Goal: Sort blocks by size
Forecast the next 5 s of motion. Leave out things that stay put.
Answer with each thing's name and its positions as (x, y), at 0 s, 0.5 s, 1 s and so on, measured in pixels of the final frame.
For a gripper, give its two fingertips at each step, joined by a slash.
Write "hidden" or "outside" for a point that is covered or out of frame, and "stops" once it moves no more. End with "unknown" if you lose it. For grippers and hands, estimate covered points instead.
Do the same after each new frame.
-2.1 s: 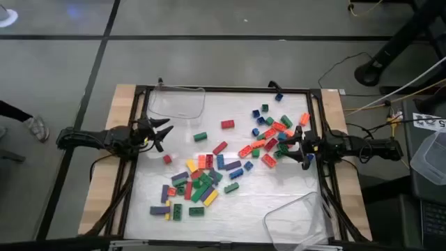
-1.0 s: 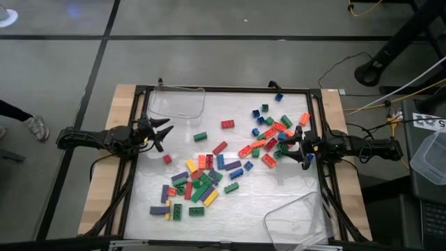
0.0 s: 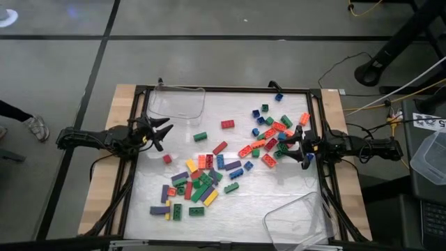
small red cube: (167, 159) (167, 159) (167, 159) (167, 159) hidden hidden hidden hidden hidden hidden (194, 112)
robot's left gripper: (170, 119)/(173, 125) (170, 120)/(173, 125) (174, 135)/(174, 142) (164, 149)/(166, 155) (163, 154)/(165, 160) (165, 155)/(168, 161) (165, 156)/(169, 162) (166, 156)/(169, 162) (169, 158)/(170, 163) (193, 146)/(196, 150) (193, 111)/(196, 115)

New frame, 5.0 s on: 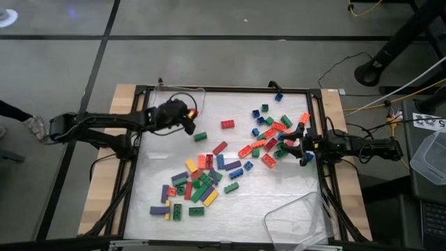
orange-red studded brick: (269, 161) (269, 161) (269, 161) (269, 161) hidden hidden (275, 195) hidden hidden (278, 211) (274, 202)
clear plastic container: (298, 222) (298, 222) (298, 222) (298, 222) (298, 222) (298, 222) (298, 222) (298, 222) (298, 222) (295, 218) (292, 211)
robot's left gripper: (193, 111)/(196, 115) (186, 102)/(192, 106) (185, 102)/(192, 105) (185, 102)/(192, 106) (185, 102)/(192, 106) (185, 102)/(192, 106) (185, 102)/(192, 106) (185, 102)/(192, 106) (185, 102)/(192, 106) (185, 102)/(192, 106) (194, 104)/(199, 109)
robot's right gripper: (280, 146)/(279, 137) (278, 147)/(278, 137) (271, 152)/(274, 144) (265, 159)/(270, 152) (266, 161)/(271, 154) (262, 164)/(264, 160) (270, 196)/(270, 190) (286, 219)/(286, 211) (286, 220)/(286, 213) (282, 218)/(282, 206) (278, 209)/(279, 197)

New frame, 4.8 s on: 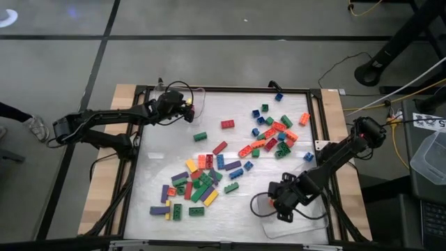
yellow block: (192, 165) (192, 165) (192, 165) (192, 165) (192, 166) (195, 165) (208, 163) (217, 162) (224, 161) (224, 162) (231, 169)
robot's left gripper: (187, 102)/(193, 106) (197, 120)/(200, 128) (192, 153)/(189, 162) (193, 160)/(189, 169) (194, 161)/(189, 168) (193, 163)/(191, 167) (208, 162)/(207, 167) (224, 159)/(223, 166) (225, 159)/(224, 165) (225, 160)/(224, 166) (225, 162)/(223, 172)
robot's right gripper: (277, 207)/(279, 195) (277, 211)/(277, 198) (265, 197)/(264, 183) (259, 194)/(258, 181) (257, 196)/(256, 182) (256, 196)/(254, 182) (248, 184)/(249, 170) (239, 172)/(241, 158) (229, 169)/(231, 155) (226, 166)/(227, 158) (230, 172)/(230, 165)

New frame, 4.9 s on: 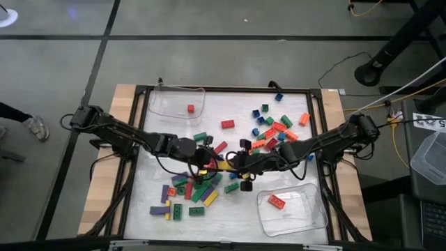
yellow block: (224, 165) (256, 182) (267, 209) (273, 224) stops
green studded brick: (206, 180) (206, 180) (206, 180) (206, 180) (207, 180) (207, 180) (208, 180) (209, 180) (213, 179) (224, 177) (233, 177)
robot's left gripper: (225, 162)/(223, 171) (223, 162)/(221, 172) (218, 163)/(216, 172) (204, 163)/(204, 172) (206, 168)/(203, 177) (208, 174)/(204, 183) (207, 176)/(203, 184) (206, 177)/(204, 182) (214, 176)/(212, 182) (227, 174)/(226, 180) (234, 173)/(232, 180)
robot's right gripper: (227, 170)/(227, 163) (261, 189)/(260, 182) (283, 206)/(280, 197) (281, 207)/(280, 197) (281, 207)/(280, 197) (278, 205)/(277, 195) (278, 204)/(277, 195) (278, 204)/(277, 194) (264, 197)/(262, 186) (252, 190)/(249, 180) (246, 184)/(243, 175)

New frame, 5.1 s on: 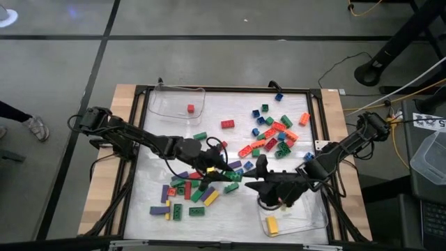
green studded brick: (233, 176) (233, 176) (233, 177) (235, 179) (249, 188) (262, 198) (269, 202) stops
green studded brick: (178, 183) (178, 183) (178, 183) (178, 183) (178, 182) (178, 181) hidden hidden hidden (190, 181) (196, 180)
robot's left gripper: (234, 173)/(232, 180) (234, 174)/(232, 180) (234, 173)/(232, 180) (234, 173)/(232, 180) (229, 174)/(228, 181) (207, 177)/(206, 183) (189, 182)/(188, 188) (177, 180)/(178, 186) (178, 178)/(180, 183) (180, 177)/(182, 183) (185, 179)/(186, 182)
robot's right gripper: (244, 182)/(241, 174) (239, 181)/(235, 172) (235, 181)/(231, 174) (235, 180)/(233, 176) (256, 194)/(254, 189) (278, 209)/(275, 202) (276, 208)/(276, 198) (276, 207)/(275, 197) (276, 207)/(275, 197) (276, 207)/(275, 197) (268, 198)/(267, 187)

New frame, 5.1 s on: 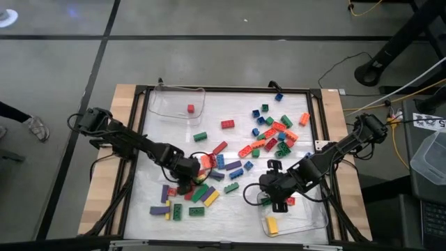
green studded brick: (197, 180) (218, 176) (229, 174) (234, 172) (235, 172) (244, 187) (272, 203) (272, 206) (268, 207) stops
robot's left gripper: (189, 179)/(190, 182) (221, 174)/(221, 177) (231, 173)/(230, 176) (234, 171)/(233, 174) (235, 170)/(233, 175) (232, 169)/(229, 180) (222, 170)/(220, 180) (198, 168)/(198, 177) (177, 166)/(179, 175) (178, 167)/(180, 174) (185, 170)/(186, 173)
robot's right gripper: (263, 194)/(262, 184) (250, 186)/(250, 175) (241, 176)/(242, 166) (236, 176)/(235, 165) (236, 175)/(236, 170) (244, 190)/(242, 185) (277, 208)/(275, 204) (278, 206)/(277, 198) (279, 206)/(277, 197) (276, 206)/(275, 196) (267, 195)/(266, 186)

